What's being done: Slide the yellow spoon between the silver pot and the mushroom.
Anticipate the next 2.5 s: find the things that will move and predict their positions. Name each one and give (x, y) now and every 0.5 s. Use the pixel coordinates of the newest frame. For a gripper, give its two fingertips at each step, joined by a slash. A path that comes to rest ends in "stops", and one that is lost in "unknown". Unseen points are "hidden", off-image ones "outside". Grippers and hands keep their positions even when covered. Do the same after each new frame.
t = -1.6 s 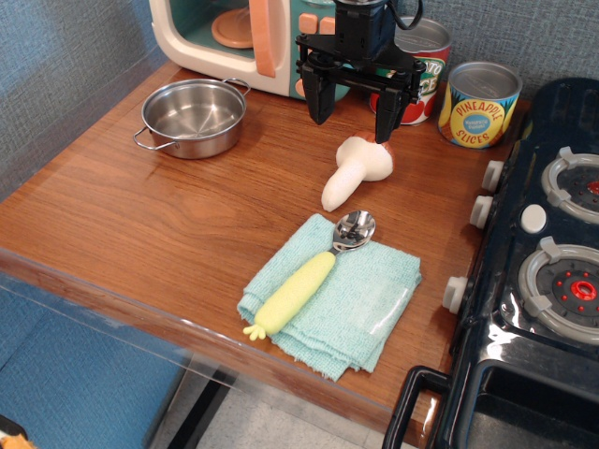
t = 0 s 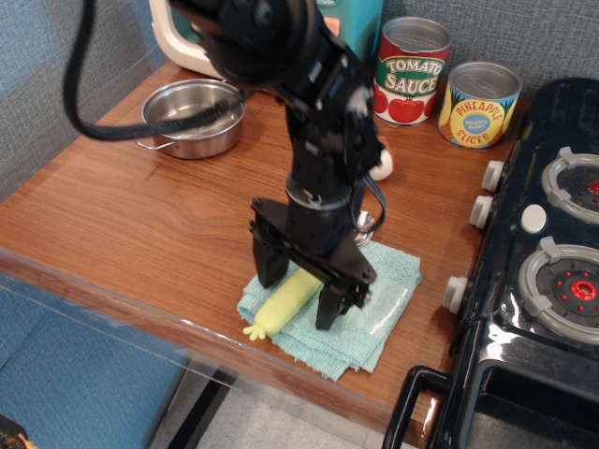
yellow-handled spoon: (310, 276) (295, 233) (281, 190) (272, 155) (282, 156) (293, 156)
black robot gripper: (268, 285)/(324, 328) (259, 245)/(306, 277) (250, 205)/(289, 226) (243, 171)/(278, 184) (246, 163)/(290, 180) (248, 154)/(303, 175)

